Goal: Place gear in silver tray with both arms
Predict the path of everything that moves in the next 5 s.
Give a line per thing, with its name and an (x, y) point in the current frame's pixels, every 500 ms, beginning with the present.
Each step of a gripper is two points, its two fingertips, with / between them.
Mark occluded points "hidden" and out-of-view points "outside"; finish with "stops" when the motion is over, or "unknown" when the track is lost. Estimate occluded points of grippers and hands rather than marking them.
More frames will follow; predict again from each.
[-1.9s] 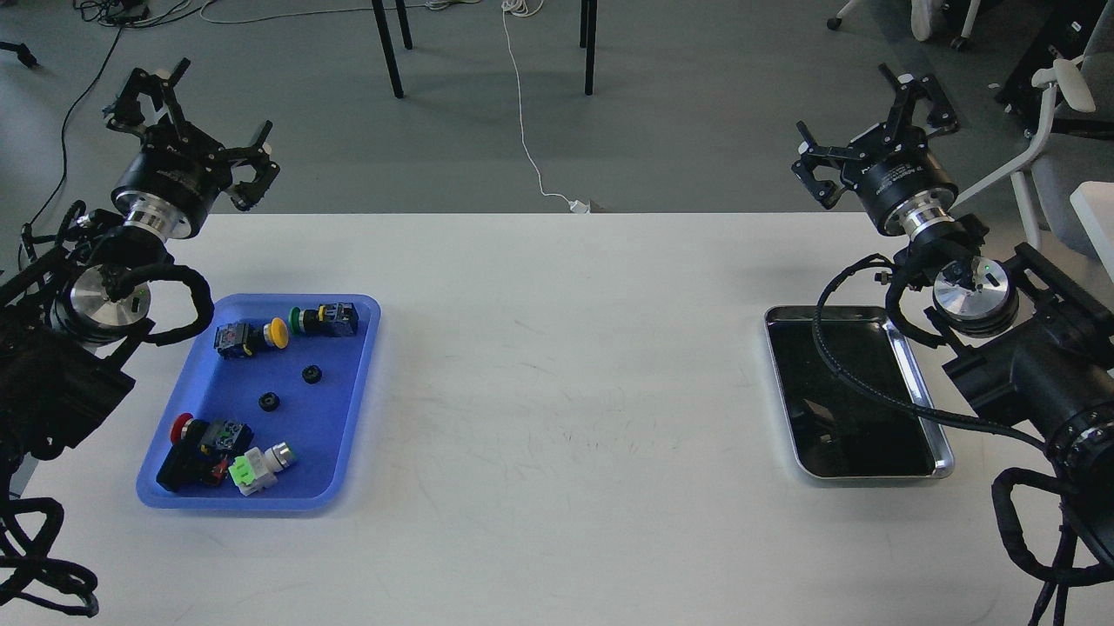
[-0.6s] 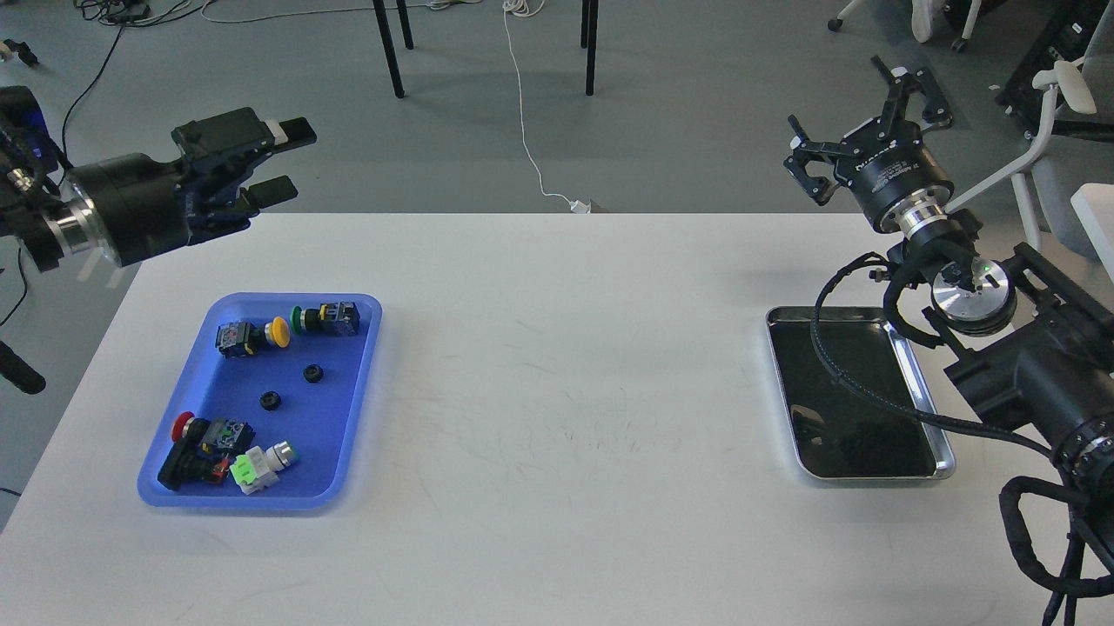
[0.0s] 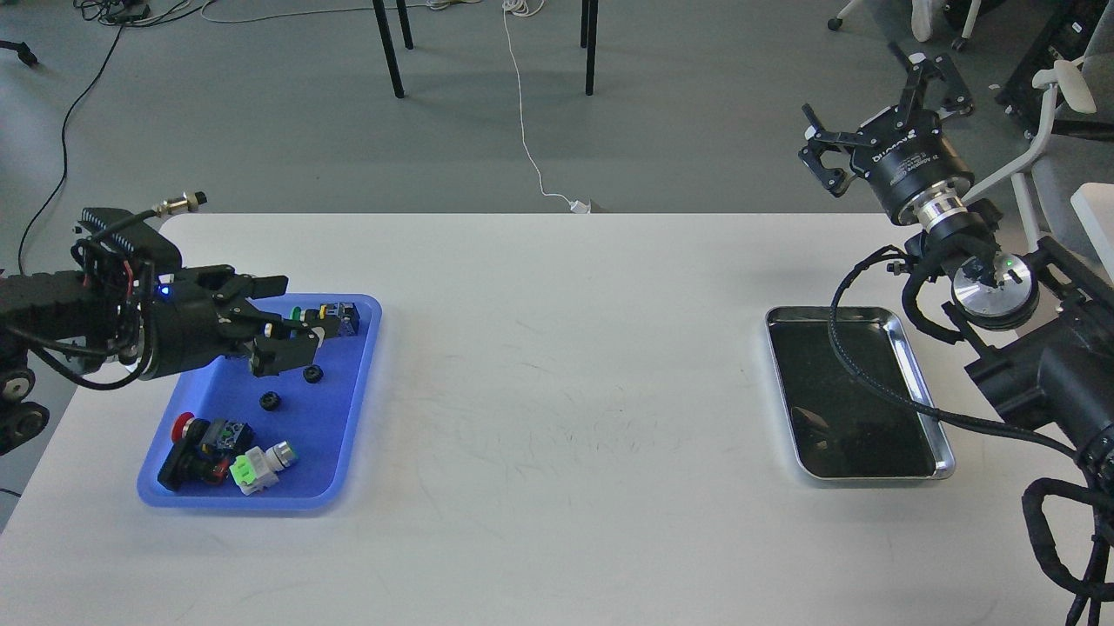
small black gear: (270, 402) (270, 402) (270, 402) (268, 397) (268, 396) (268, 396) (268, 396) (268, 395) (268, 395) (288, 339) (355, 277)
robot's left gripper: (333, 329)/(289, 295) (286, 398)/(254, 368) (273, 407)/(250, 387) (274, 410)/(253, 392) (277, 411)/(255, 392) (278, 403)/(255, 383) (287, 404)/(263, 385) (278, 405)/(259, 390) (277, 406)/(265, 396) (290, 354)/(279, 345) (493, 275)/(483, 262)
robot's right gripper: (888, 48)/(809, 104) (884, 57)/(807, 113) (885, 58)/(807, 114) (883, 59)/(806, 115) (880, 60)/(803, 116) (878, 61)/(802, 117) (866, 69)/(793, 126) (867, 65)/(793, 122) (870, 63)/(796, 120) (877, 58)/(801, 115) (932, 16)/(845, 78)

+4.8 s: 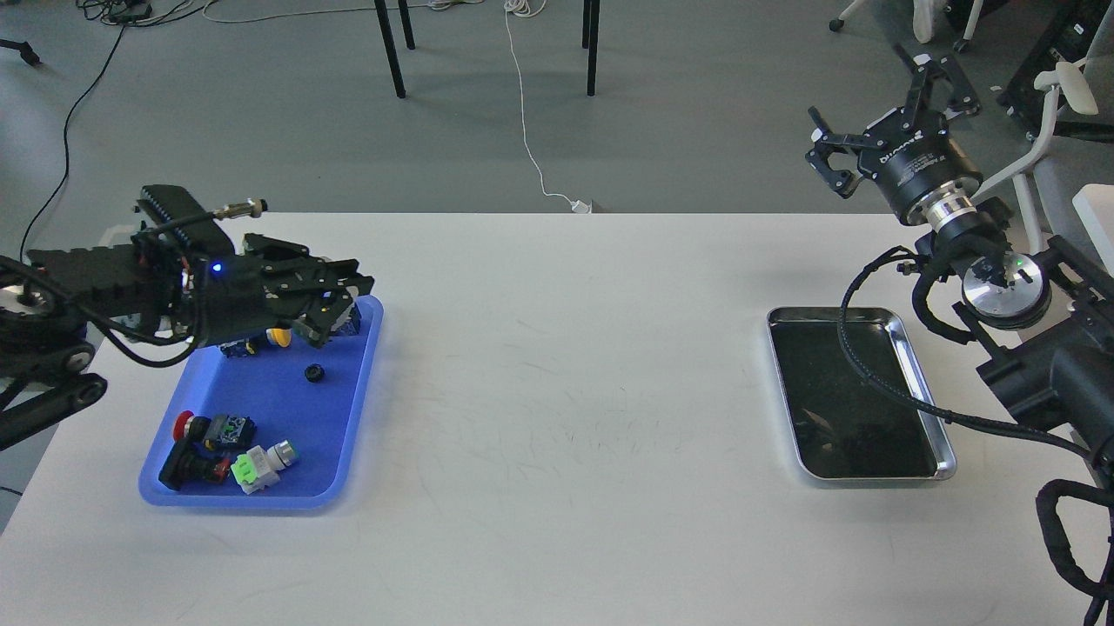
small black gear: (355, 277) hidden hidden hidden hidden (642, 428) stops
robot's left gripper: (369, 285)/(358, 273) (638, 341)/(629, 327) (662, 424)/(652, 408) (688, 424)/(648, 373) (521, 86)/(492, 133) (203, 14)/(268, 92) (147, 33)/(223, 104) (139, 34)/(217, 105) stops
robot's right gripper: (895, 46)/(816, 104) (973, 12)/(886, 86) (974, 85)/(903, 162) (979, 76)/(906, 154) outside/(857, 78) (598, 129)/(650, 166) (559, 391)/(602, 347) (619, 429)/(646, 391) (625, 436)/(648, 403) (633, 441)/(649, 418) (641, 441)/(653, 423)

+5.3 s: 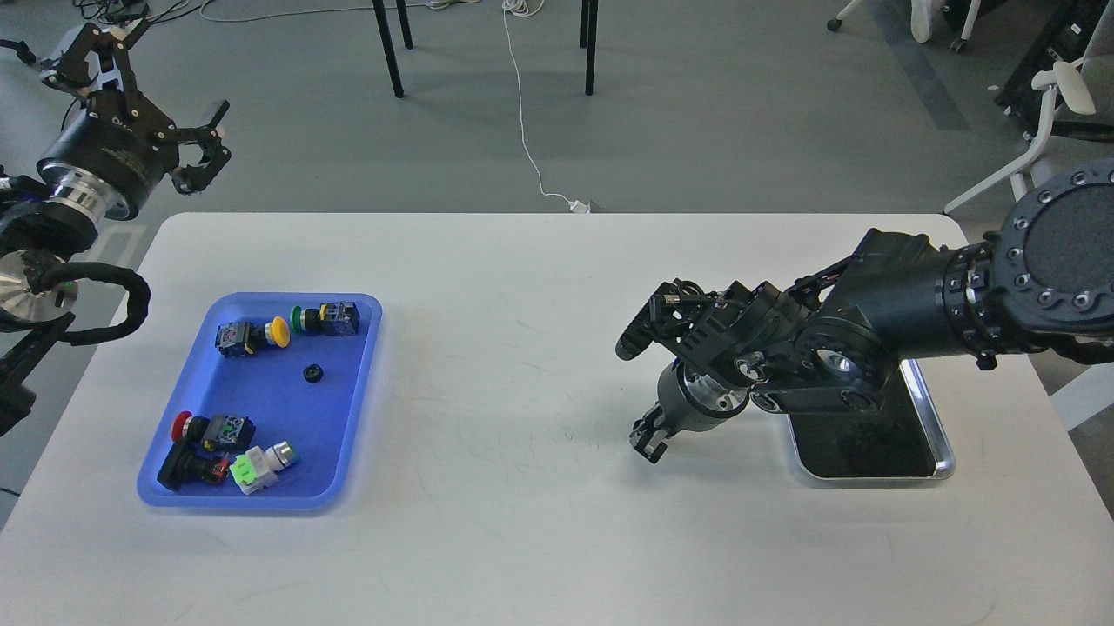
small black gear: (646, 438) (706, 398) (790, 344) (843, 366) (851, 402) (855, 416) stops
robot's left gripper: (139, 30)/(216, 102) (131, 29)/(208, 101) (119, 26)/(197, 99) (108, 36)/(186, 109) (100, 34)/(178, 108) (69, 20)/(150, 97) (223, 87)/(220, 152) (332, 302)/(275, 278) (342, 362)/(309, 331) (324, 358)/(300, 341) (327, 369)/(301, 352)
robot's right gripper: (640, 441)/(651, 424) (638, 436)/(644, 427) (764, 321)/(773, 314) (848, 391)/(859, 386) (832, 430)/(876, 411) (809, 263)/(870, 249) (687, 84)/(724, 126) (761, 30)/(715, 106) (842, 52)/(771, 113) stops

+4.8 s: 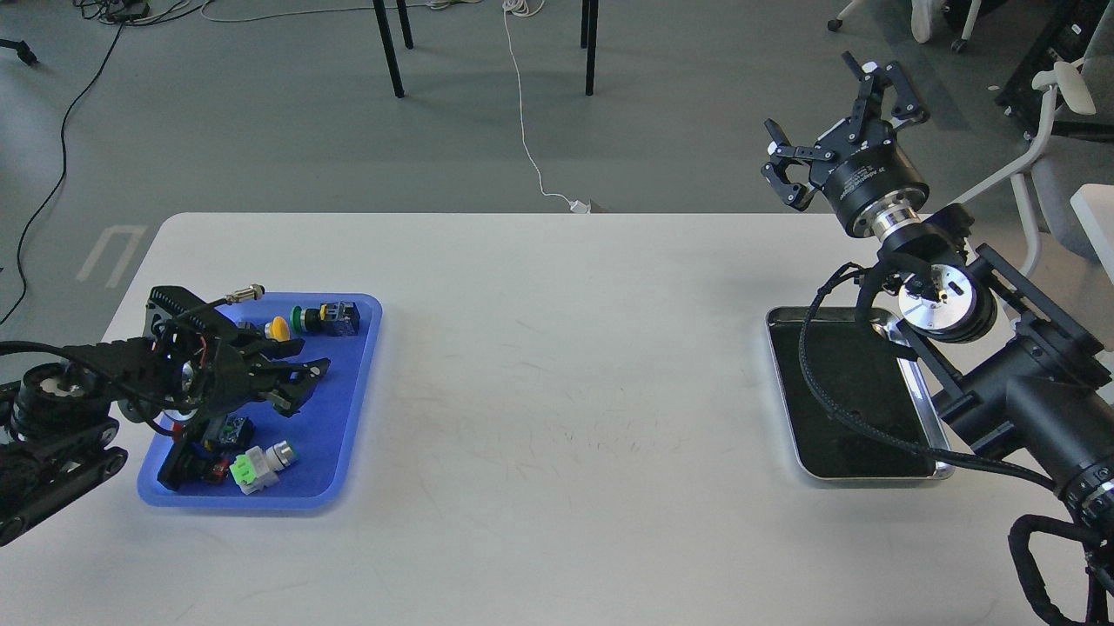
small black gear: (313, 374) (313, 374) (313, 374) (312, 372) (323, 356) (406, 306) (532, 320) (619, 371) hidden (630, 405) (630, 405)
robot's left gripper: (327, 365)/(302, 348) (327, 377)/(300, 359) (331, 380)/(301, 362) (329, 378)/(311, 367) (317, 364)/(306, 359) (371, 300)/(362, 294) (554, 318)/(546, 311) (646, 388)/(638, 379) (645, 402)/(632, 387) (677, 390)/(638, 351) (538, 113)/(519, 170)
robot's right gripper: (845, 56)/(773, 117) (842, 61)/(773, 123) (838, 57)/(769, 120) (832, 60)/(765, 124) (833, 58)/(765, 122) (840, 54)/(771, 118) (932, 86)/(864, 161) (1003, 206)/(958, 279) (1000, 207)/(956, 280) (990, 165)/(957, 240) (870, 94)/(868, 165)

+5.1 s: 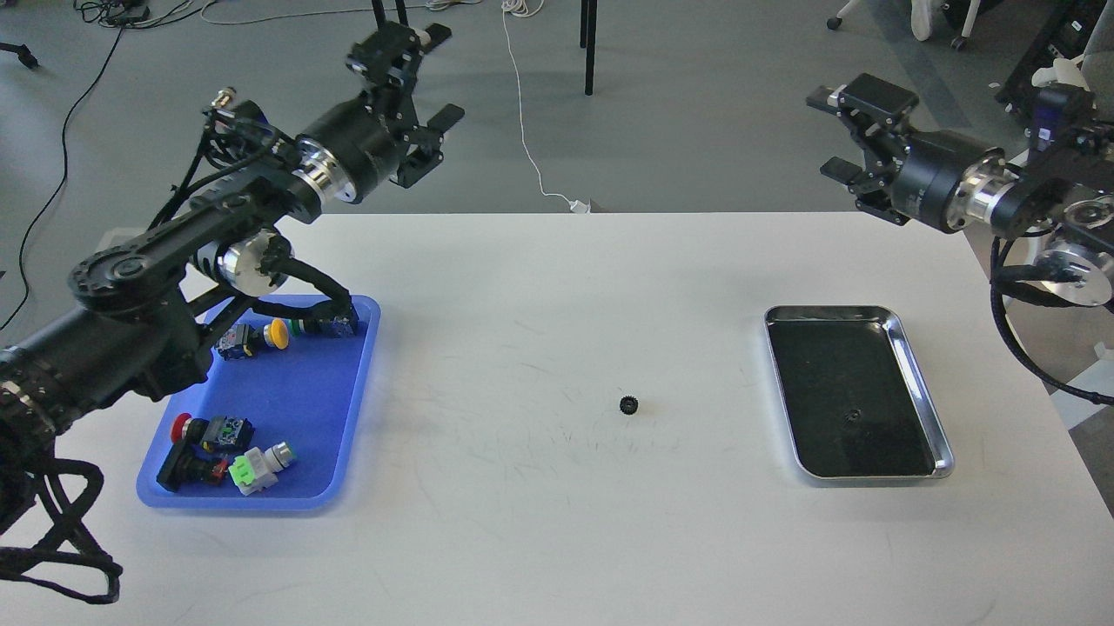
small black gear: (630, 405) (630, 405) (630, 405) hidden hidden hidden hidden (768, 313) (864, 359) (839, 370) (839, 370)
robot's left gripper: (446, 38)/(461, 113) (230, 0)/(313, 66) (201, 24)/(289, 83) (205, 29)/(292, 89) (207, 32)/(294, 92) (198, 32)/(285, 92) (190, 37)/(277, 96) (187, 37)/(274, 97) (192, 54)/(276, 113) (193, 52)/(277, 112) (181, 25)/(265, 91)
robot's right gripper: (819, 95)/(830, 160) (589, 205)/(645, 219) (556, 374)/(603, 337) (610, 424)/(640, 387) (609, 430)/(634, 400) (613, 425)/(627, 407) (630, 416)/(633, 412) (759, 312)/(764, 308) (850, 358)/(859, 350) (834, 378)/(866, 351) (763, 220)/(818, 202)

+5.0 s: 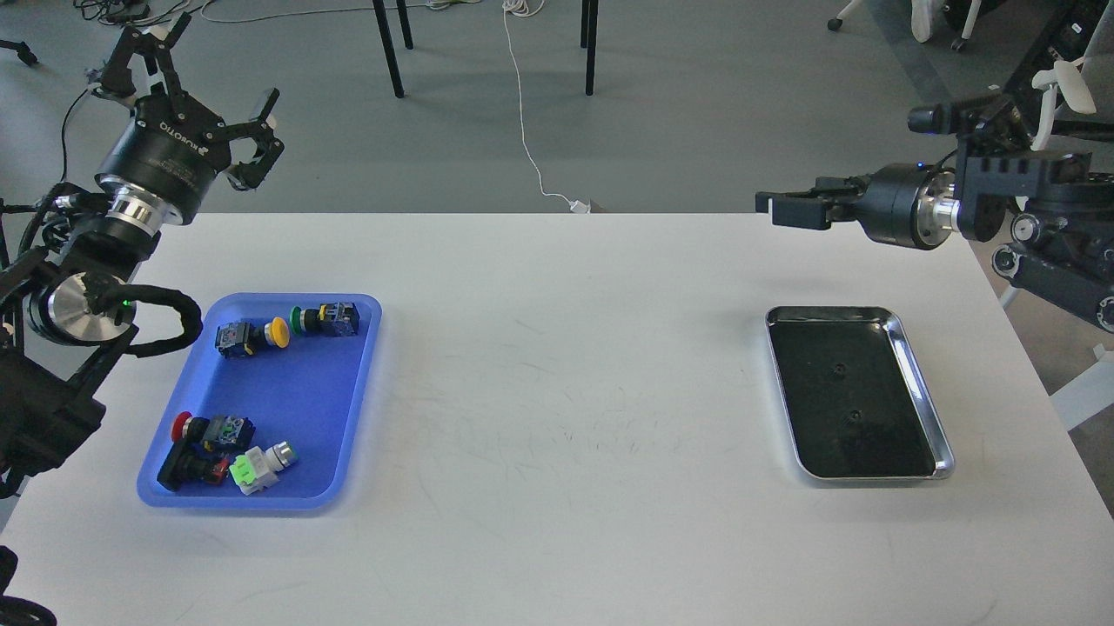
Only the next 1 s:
robot's left gripper: (182, 24)/(266, 91) outside/(303, 66) (274, 51)/(350, 105)
robot's right gripper: (760, 211)/(815, 195) outside/(729, 45) outside/(740, 60)

